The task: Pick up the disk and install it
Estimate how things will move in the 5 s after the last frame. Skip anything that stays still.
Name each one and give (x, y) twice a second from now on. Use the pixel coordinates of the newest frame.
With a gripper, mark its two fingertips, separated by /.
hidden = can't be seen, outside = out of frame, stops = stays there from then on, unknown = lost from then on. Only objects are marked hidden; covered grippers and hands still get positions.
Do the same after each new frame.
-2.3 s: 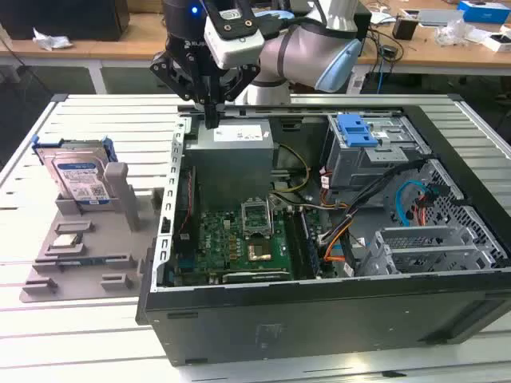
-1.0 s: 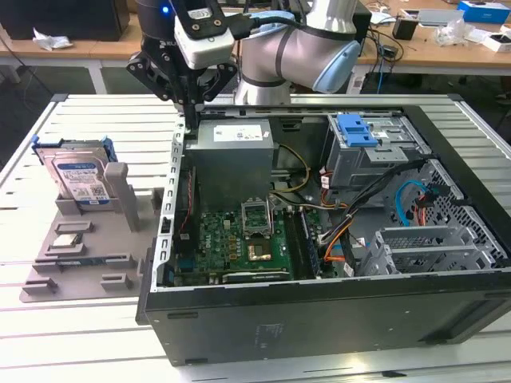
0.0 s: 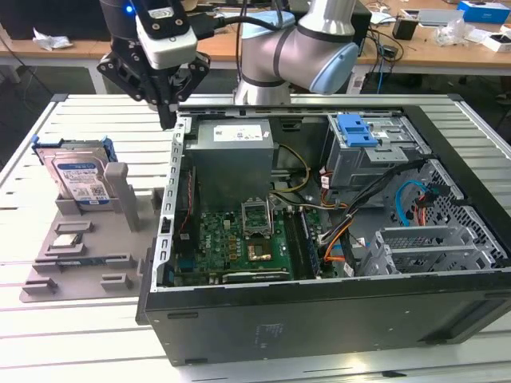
gripper: (165, 129)/(172, 128) (155, 129)/(162, 128) (147, 129)/(154, 128) (138, 129)/(144, 128) (128, 129)/(134, 128) (119, 130)/(126, 128) (110, 130)/(117, 128) (100, 130)/(107, 128) (91, 130)/(98, 128) (82, 130)/(89, 128) (73, 131)/(79, 129)

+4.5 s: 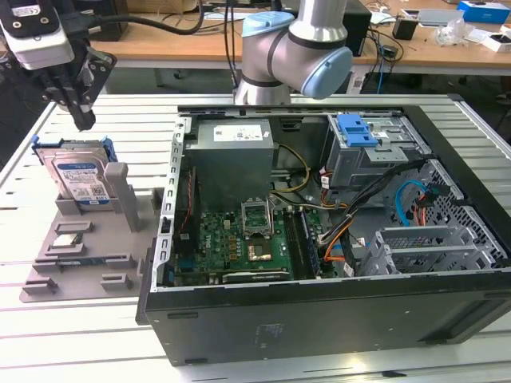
gripper: (82, 130)/(89, 128) (73, 131)/(79, 129) (64, 131)/(70, 129) (55, 131)/(62, 129) (44, 131)/(51, 130) (33, 132)/(39, 130) (24, 132)/(30, 131) stops

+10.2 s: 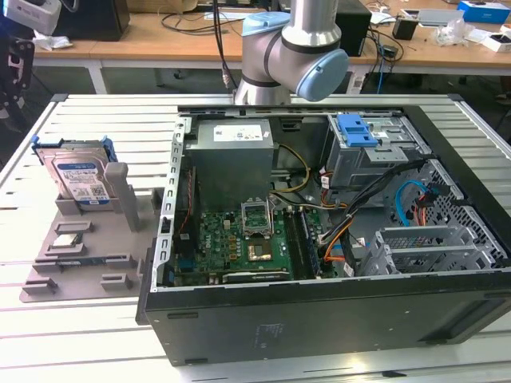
gripper: (21, 134)/(25, 130) (20, 135)/(25, 129) (20, 135)/(25, 128) (19, 136)/(25, 127) (13, 142)/(30, 119) (11, 144)/(32, 117) (15, 144)/(36, 119) (22, 145)/(41, 121) (30, 146)/(48, 124) (39, 148)/(54, 126) (45, 154)/(59, 132)

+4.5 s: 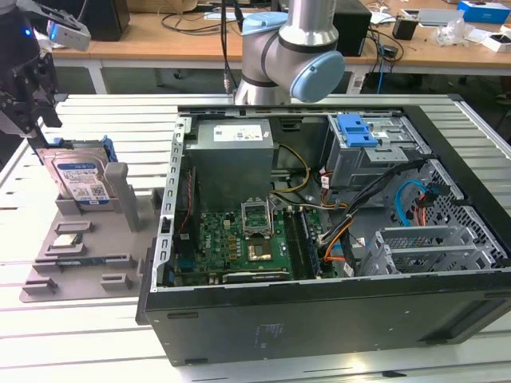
gripper: (39, 148)/(54, 126) (45, 154)/(59, 132) (51, 160)/(64, 139) (57, 166)/(69, 145) (62, 173)/(74, 152) (63, 172)/(72, 156) stops

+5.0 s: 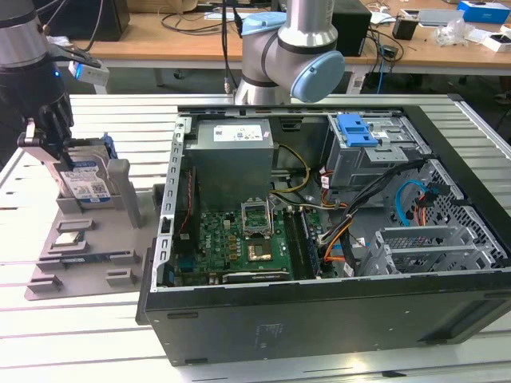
hard disk in blue caddy: (83, 172) (80, 163) (77, 155) (73, 147) (70, 139) (68, 132) (64, 125) (60, 116) (55, 103) (50, 89) (43, 69)
gripper: (65, 171)/(70, 160) (60, 162)/(66, 151) (55, 153)/(62, 142) (51, 144)/(58, 133) (46, 135)/(54, 124) (42, 127)/(50, 116) (38, 119)/(46, 108) (33, 109)/(41, 98) (26, 96)/(34, 85) (19, 82)/(27, 71) (8, 59)/(16, 48)

